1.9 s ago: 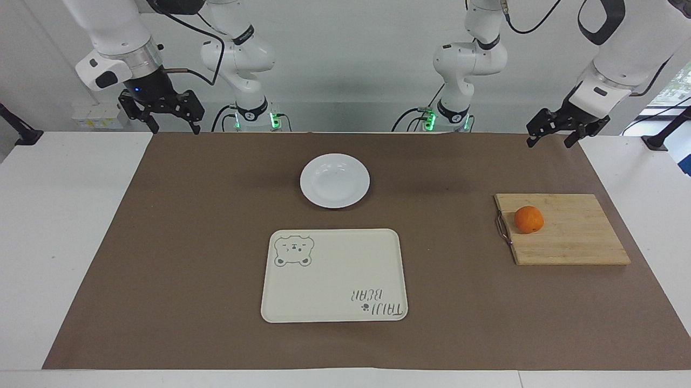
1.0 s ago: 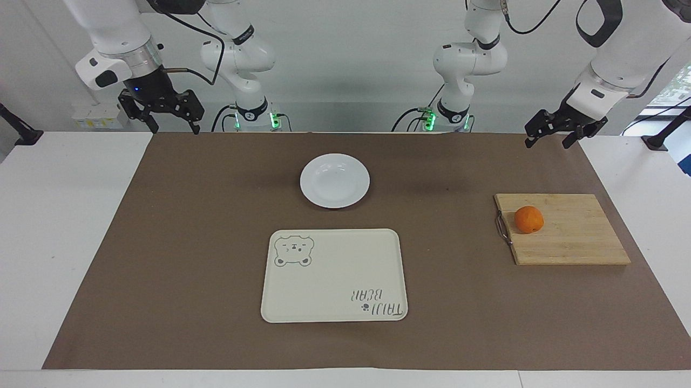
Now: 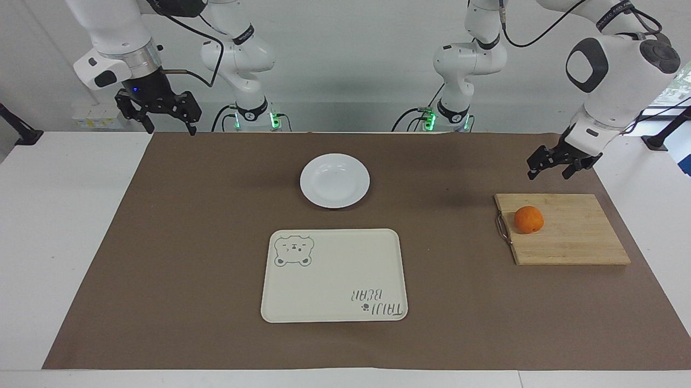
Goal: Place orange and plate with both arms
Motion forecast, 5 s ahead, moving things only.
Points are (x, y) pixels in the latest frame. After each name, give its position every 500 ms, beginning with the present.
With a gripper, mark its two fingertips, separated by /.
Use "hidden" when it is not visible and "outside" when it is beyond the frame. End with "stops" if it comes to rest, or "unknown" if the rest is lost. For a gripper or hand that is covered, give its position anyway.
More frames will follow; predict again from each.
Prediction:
orange: (529, 220) (529, 220) (529, 220) (529, 220) (530, 220) (534, 218) (542, 206) (548, 173) (484, 171) (424, 175) (378, 183)
robot's left gripper: (533, 177)/(565, 176) (535, 193)/(565, 192) (528, 213)/(558, 212) (520, 217)/(548, 216) (515, 218)/(537, 218) (520, 217)/(541, 216) (526, 202)/(550, 203) (530, 170)/(557, 170) (471, 167)/(498, 168) (407, 171)/(433, 171) (356, 184)/(380, 183)

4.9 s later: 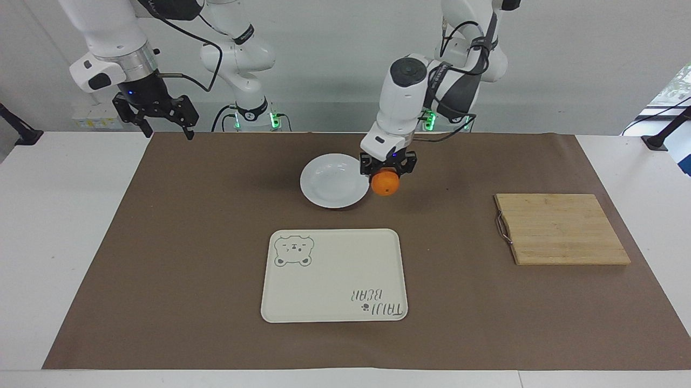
orange: (385, 182) (357, 186) (345, 183) (337, 184) stops
robot's left gripper: (370, 182)/(393, 181) (343, 186)/(365, 185) (331, 182)/(352, 181) (324, 185)/(344, 183) (326, 183)/(353, 180) (376, 192)/(406, 189) (443, 200)/(475, 199) (503, 197)/(535, 196) (528, 181)/(560, 179) (537, 150)/(571, 148) (542, 140)/(578, 140)
robot's right gripper: (151, 134)/(189, 137) (153, 134)/(191, 136) (154, 135)/(192, 137) (164, 136)/(201, 136) (180, 140)/(214, 135) (198, 155)/(226, 141) (233, 173)/(255, 157) (248, 171)/(267, 154) (277, 173)/(293, 158) (286, 181)/(299, 167) (298, 185)/(312, 172)

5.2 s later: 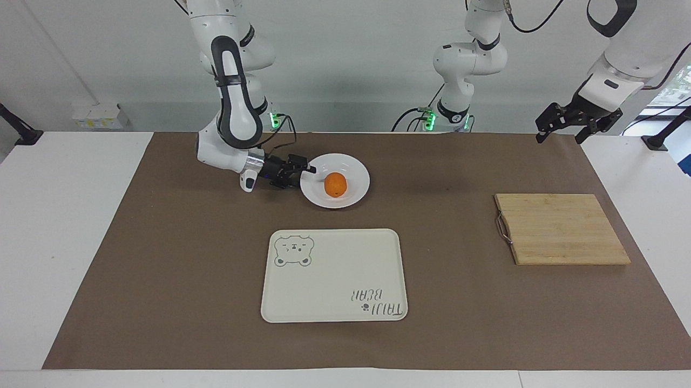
orange: (336, 184) (337, 184) (342, 184) (355, 181) (358, 178) (354, 201) (352, 224) (353, 257) (352, 275) (352, 279) (352, 281)
white plate: (335, 180) (336, 180) (339, 179) (344, 176) (344, 175) (341, 195) (338, 216) (339, 248) (338, 266) (338, 269) (338, 272)
robot's right gripper: (302, 185)/(315, 172) (306, 184)/(316, 175) (312, 181)/(313, 181) (317, 179)/(317, 178) (317, 177)/(318, 177) (309, 203)/(310, 202) (305, 228)/(305, 227) (307, 259)/(308, 258) (305, 262)/(306, 262) (306, 265)/(308, 264) (295, 267)/(311, 261)

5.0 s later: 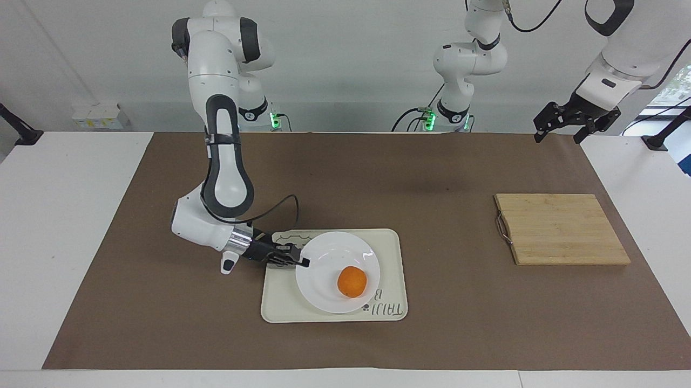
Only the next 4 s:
robot's right gripper: (294, 266)/(310, 260) (260, 263)/(284, 253) (208, 246)/(242, 239) (173, 210)/(210, 205) (149, 163)/(188, 161) (141, 136)/(181, 136) (148, 136)/(188, 136) (158, 135)/(197, 133) (158, 136)/(197, 134)

